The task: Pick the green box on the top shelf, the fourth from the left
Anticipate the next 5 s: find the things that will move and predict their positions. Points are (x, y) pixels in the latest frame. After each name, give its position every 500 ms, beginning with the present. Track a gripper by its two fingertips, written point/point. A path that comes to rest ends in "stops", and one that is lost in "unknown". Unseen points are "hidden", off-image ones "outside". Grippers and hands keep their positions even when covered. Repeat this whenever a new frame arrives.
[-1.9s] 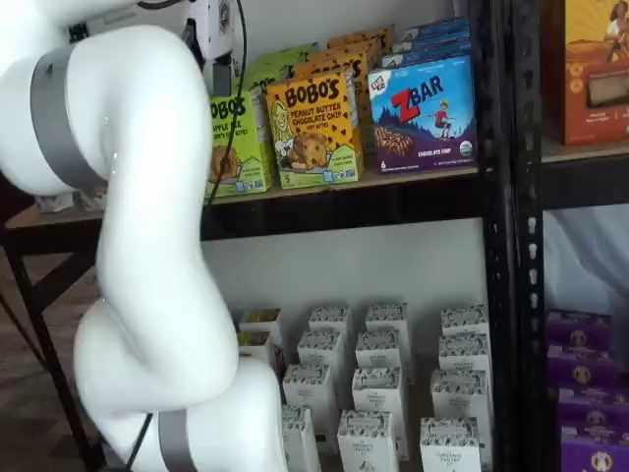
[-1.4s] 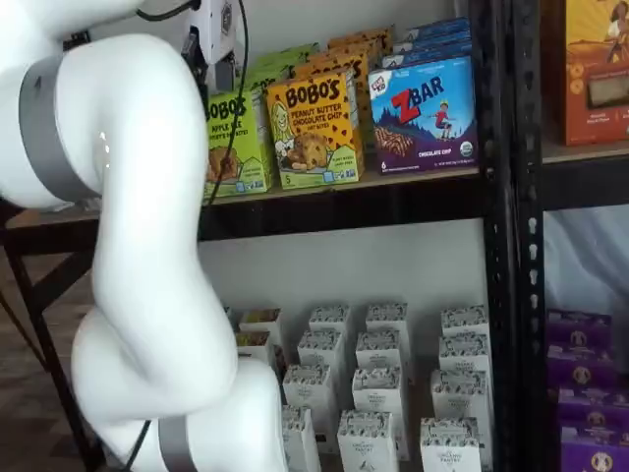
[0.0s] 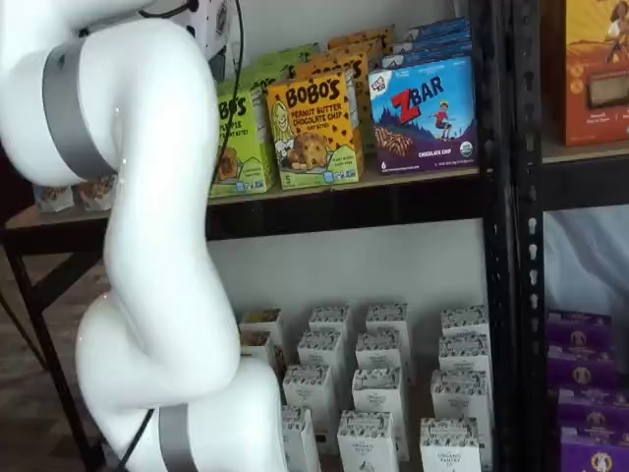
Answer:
white gripper with black fingers: (197, 92)/(218, 81) (196, 89)/(216, 79) (200, 88)/(221, 79) (208, 89)/(227, 79) (213, 93)/(232, 83) (215, 99)/(233, 90) (216, 106)/(233, 98) (216, 113)/(233, 105) (216, 117)/(233, 110) stops

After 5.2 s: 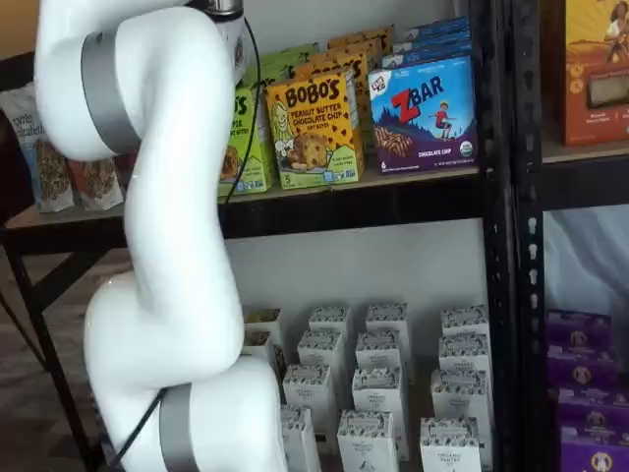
green Bobo's apple pie box: (233, 144) (233, 142) (234, 141) (234, 140) (234, 137) (233, 132) (232, 128) stops

